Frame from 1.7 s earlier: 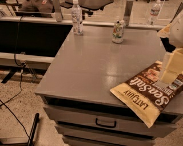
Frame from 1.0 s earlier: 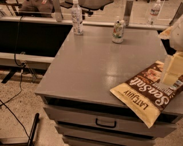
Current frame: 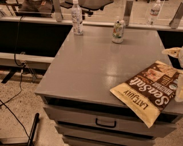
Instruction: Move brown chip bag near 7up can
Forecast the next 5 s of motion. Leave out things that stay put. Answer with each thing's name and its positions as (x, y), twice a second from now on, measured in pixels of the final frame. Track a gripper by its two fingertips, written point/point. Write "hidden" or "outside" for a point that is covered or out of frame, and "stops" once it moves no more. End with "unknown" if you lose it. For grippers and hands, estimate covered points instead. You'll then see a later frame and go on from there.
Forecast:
brown chip bag: (150, 90) (150, 90) (150, 89) (149, 86) (151, 78) (152, 73) (154, 68) (155, 63) (162, 55) (164, 44) (162, 40)
robot gripper: (162, 52)/(178, 100) (160, 58)/(178, 106) (156, 66)/(170, 105) (154, 73)/(161, 96) (158, 73)/(159, 78) (160, 67)/(160, 71) (161, 60)/(161, 64) (162, 55)/(162, 59) (169, 48)/(169, 51) (172, 36)/(172, 39) (170, 33)/(170, 37)

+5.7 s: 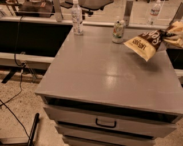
brown chip bag: (156, 42) (151, 43) (147, 45) (144, 43) (142, 43) (140, 43) (138, 42) (136, 41) (134, 40) (133, 40) (132, 40)
robot gripper: (162, 35)/(163, 39) (158, 37)/(158, 40) (153, 38)/(154, 42) (150, 38)/(150, 41) (148, 37)/(148, 41) (146, 37)/(146, 41) (144, 37)/(144, 40) (142, 36)/(142, 39) (139, 35)/(139, 38) (138, 35)/(138, 39) (141, 30)/(139, 43)

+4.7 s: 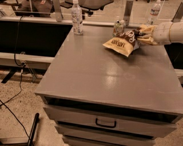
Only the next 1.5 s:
robot gripper: (138, 35)/(138, 39) (142, 27)/(139, 44) (147, 19)/(141, 50) (150, 13)/(142, 53)

